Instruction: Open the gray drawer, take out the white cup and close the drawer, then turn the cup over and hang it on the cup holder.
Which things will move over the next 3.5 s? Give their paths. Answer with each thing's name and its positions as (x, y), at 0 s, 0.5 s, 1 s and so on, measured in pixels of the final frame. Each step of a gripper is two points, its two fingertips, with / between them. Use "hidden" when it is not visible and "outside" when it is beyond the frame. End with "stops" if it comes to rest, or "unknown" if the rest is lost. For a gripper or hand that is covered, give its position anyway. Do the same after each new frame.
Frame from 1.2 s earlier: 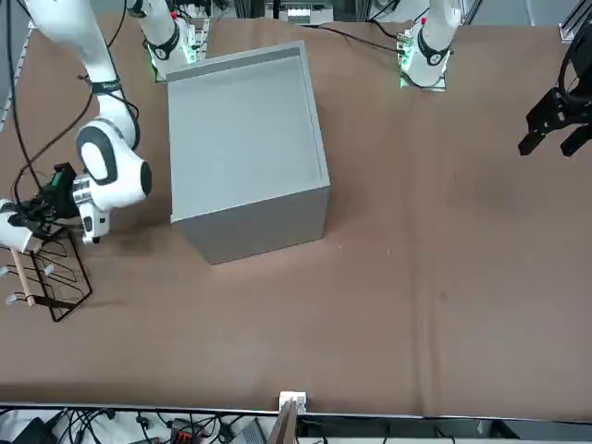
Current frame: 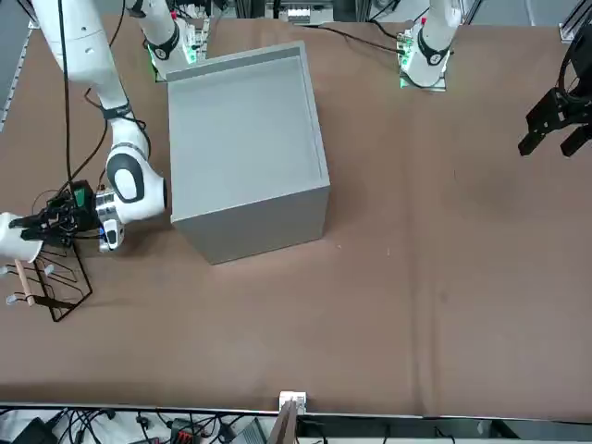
white cup: (17, 238) (30, 243) (43, 247) (48, 252) stops
left gripper: (20, 235)/(11, 227) (25, 242)/(24, 232) (29, 250)/(38, 237) (22, 251)/(33, 228) (2, 231)/(4, 214) (82, 167)/(44, 181) (71, 148)/(33, 160) (63, 133)/(24, 143)

